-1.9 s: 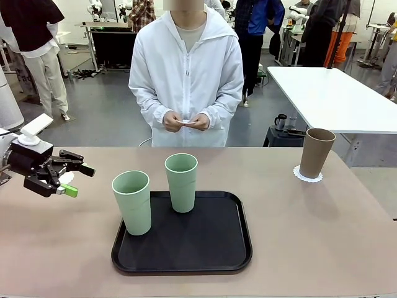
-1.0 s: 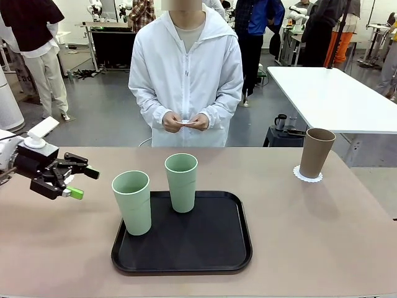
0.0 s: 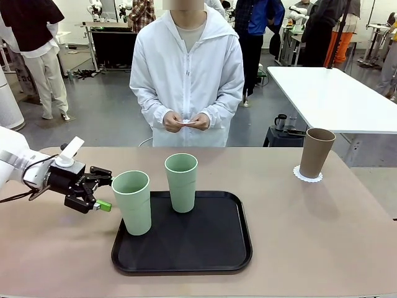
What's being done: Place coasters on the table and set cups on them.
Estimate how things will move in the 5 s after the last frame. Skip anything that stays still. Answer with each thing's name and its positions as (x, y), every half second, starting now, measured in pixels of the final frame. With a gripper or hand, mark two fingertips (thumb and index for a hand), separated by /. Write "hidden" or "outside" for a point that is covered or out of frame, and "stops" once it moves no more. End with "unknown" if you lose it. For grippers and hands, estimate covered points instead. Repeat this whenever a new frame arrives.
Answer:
light green cup: (133, 202) (133, 202) (133, 203) (134, 203) (134, 203) (134, 203) (135, 202) (100, 160) (71, 134) (52, 132) (36, 131)
robot's left gripper: (111, 209)/(123, 188) (118, 210)/(131, 190) (121, 212)/(134, 192) (123, 218)/(137, 198) (127, 225)/(143, 204) (141, 222)/(148, 213) (133, 224)/(148, 205) (100, 170)/(114, 154) (80, 155)/(95, 141) (72, 153)/(84, 140) (37, 146)/(43, 136)

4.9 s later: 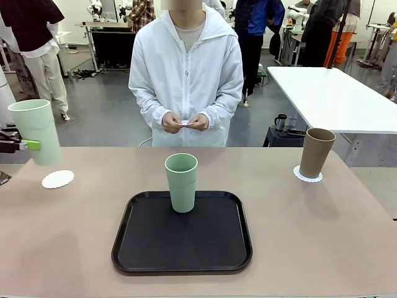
light green cup: (37, 131) (29, 129) (30, 132) (43, 145) (45, 151) (45, 153) (47, 156) stops
robot's left gripper: (42, 147)/(50, 136) (35, 142)/(38, 134) (36, 145)/(39, 136) (50, 160)/(54, 149) (50, 164)/(54, 153) (50, 168)/(54, 156) (51, 170)/(56, 158) (52, 172)/(57, 159) (50, 176)/(57, 162) (45, 182)/(52, 169) (26, 177)/(34, 165)

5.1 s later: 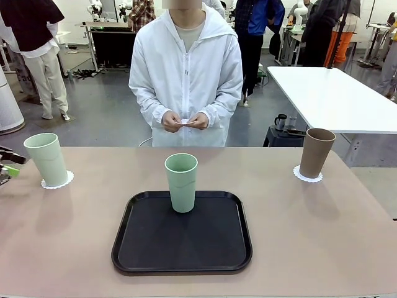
white scalloped coaster: (185, 122) (185, 122) (185, 122) (185, 123) (185, 123) (185, 123) (184, 123) (185, 123) (185, 123) (185, 123) (188, 142)
hand on the left: (181, 121)/(184, 125) (181, 121)/(184, 125) (181, 121)/(184, 125) (181, 121)/(184, 125) (181, 122)/(184, 125) (181, 122)/(183, 125) (180, 122)/(183, 126) (180, 123)/(183, 126) (181, 122)/(183, 126) (181, 121)/(181, 126) (187, 107)/(189, 112)
hand on the right: (189, 121)/(185, 125) (189, 121)/(185, 125) (189, 122)/(185, 125) (189, 122)/(185, 125) (189, 122)/(185, 125) (189, 122)/(184, 125) (188, 122)/(184, 126) (188, 123)/(184, 126) (189, 122)/(185, 126) (192, 122)/(188, 126) (194, 143)/(195, 147)
robot's left gripper: (19, 173)/(26, 161) outside outside (13, 165)/outside (9, 165)/outside (7, 159)/outside outside outside outside stops

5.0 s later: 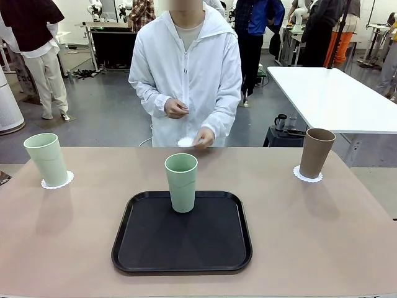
white scalloped coaster: (188, 142) (185, 166) stops
hand on the left: (187, 107)/(189, 112) (186, 109)/(187, 113) (184, 115)/(185, 118) (177, 115)/(179, 118) (178, 113)/(179, 117) (176, 118)/(177, 122) (166, 139)/(164, 144) (158, 148)/(155, 154) (155, 149)/(153, 155) (153, 150)/(151, 155) outside
hand on the right: (194, 143)/(195, 147) (191, 160)/(194, 166) (189, 142)/(195, 148) (215, 149)/(217, 156) (216, 149)/(218, 157) (216, 150)/(219, 157) (221, 150)/(224, 157) (223, 150)/(225, 157) outside outside outside
robot's right gripper: outside outside outside outside (393, 116)/(396, 99) (308, 131)/(301, 141) (272, 162)/(267, 179) (272, 161)/(267, 178) (256, 157)/(256, 177) (219, 167)/(223, 190) (218, 170)/(220, 190)

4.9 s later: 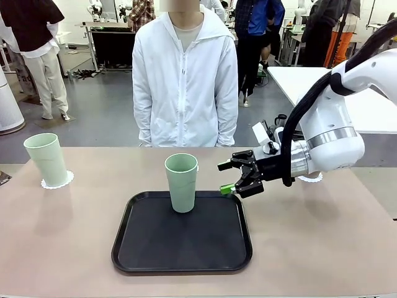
light green cup: (182, 182) (182, 182) (182, 182) (182, 182) (181, 182) (180, 182) (179, 182) (179, 181) (179, 180) (177, 134) (182, 109)
robot's right gripper: (218, 169)/(221, 190) (218, 169)/(220, 189) (209, 175)/(211, 195) (203, 178)/(204, 197) (193, 182)/(193, 202) (187, 183)/(188, 202) (181, 183)/(182, 202) (172, 188)/(172, 199) (173, 184)/(172, 200) (169, 146)/(167, 160) (177, 116)/(174, 126)

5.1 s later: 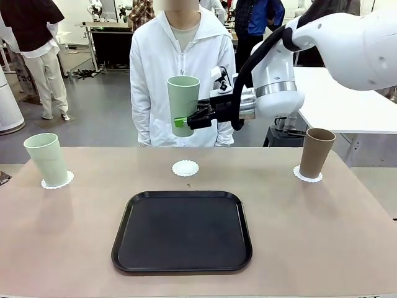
light green cup: (183, 105) (184, 102) (185, 109) (193, 130) (188, 139) (185, 145) (184, 148) stops
robot's right gripper: (178, 113)/(175, 123) (179, 110)/(175, 118) (180, 115)/(177, 124) (188, 136)/(186, 145) (183, 144)/(182, 153) (179, 150)/(179, 160) (179, 152)/(179, 162) (179, 155)/(179, 164) (180, 154)/(180, 165) (181, 157)/(182, 168) (184, 157)/(183, 168)

